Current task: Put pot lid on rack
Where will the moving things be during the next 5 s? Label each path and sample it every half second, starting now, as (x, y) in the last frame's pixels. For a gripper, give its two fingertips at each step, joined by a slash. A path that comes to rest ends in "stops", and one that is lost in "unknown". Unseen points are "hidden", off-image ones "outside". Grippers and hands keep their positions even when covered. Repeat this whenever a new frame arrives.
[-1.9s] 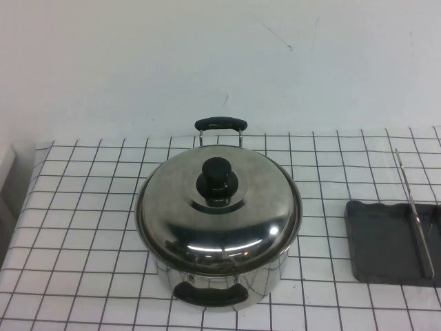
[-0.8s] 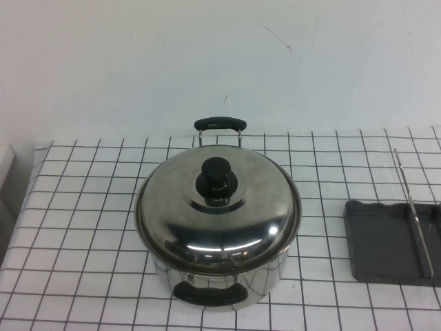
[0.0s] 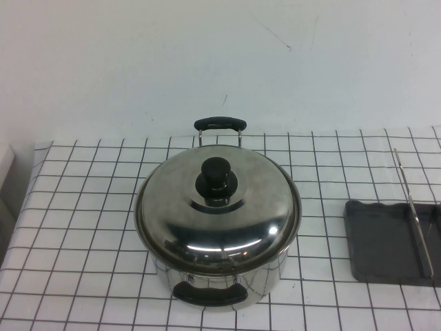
steel pot lid with black knob: (218, 206) (218, 206) (218, 206) (218, 206) (218, 206) (218, 206) (218, 206) (218, 206) (218, 206) (245, 166) (272, 145)
robot's left gripper: outside outside outside outside outside outside (81, 128)/(111, 137) (204, 139)/(240, 153) (225, 158)/(248, 166) (242, 87)/(265, 96) (256, 79)/(278, 87)

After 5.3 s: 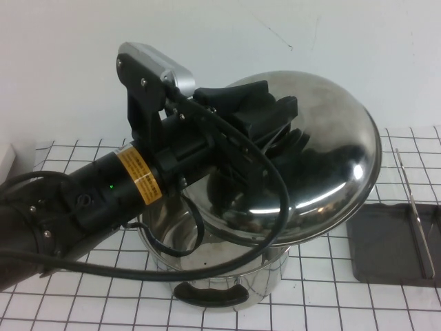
steel pot lid with black knob: (281, 159) (286, 160) (301, 140) (312, 128) (318, 127) (338, 123) (369, 116) (402, 113) (437, 123) (430, 153) (429, 164)
robot's left gripper: (273, 88)/(295, 99) (281, 91)/(302, 104) (285, 70)/(305, 81) (277, 57)/(293, 59) (284, 70)/(299, 73) (280, 84)/(298, 85) (266, 107)/(295, 112) (232, 119)/(237, 120) (234, 157)/(234, 158) (235, 168)/(235, 168) (235, 172)/(235, 172)
robot's right gripper: outside outside outside (378, 123)/(389, 119) (351, 103)/(362, 104) (329, 79)/(331, 81) (328, 87)/(329, 87) (389, 54)/(391, 53) (422, 86)/(423, 86) (389, 109)/(391, 109) (380, 119)/(382, 119)

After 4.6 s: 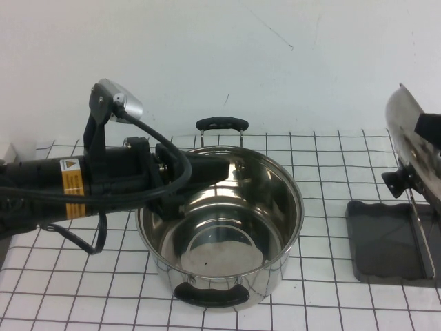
steel pot lid with black knob: (429, 159) (429, 165) (436, 176) (440, 185) stops
robot's left gripper: (235, 170)/(235, 170) (235, 174)/(235, 174) (234, 191)/(234, 191) (223, 199)/(223, 199) (136, 180)/(136, 180) (37, 253)/(37, 253) (43, 305)/(43, 305) outside outside outside outside
robot's right gripper: (385, 113)/(387, 113) (379, 120)/(383, 120) (377, 116)/(390, 116) (435, 68)/outside outside outside outside outside outside outside outside

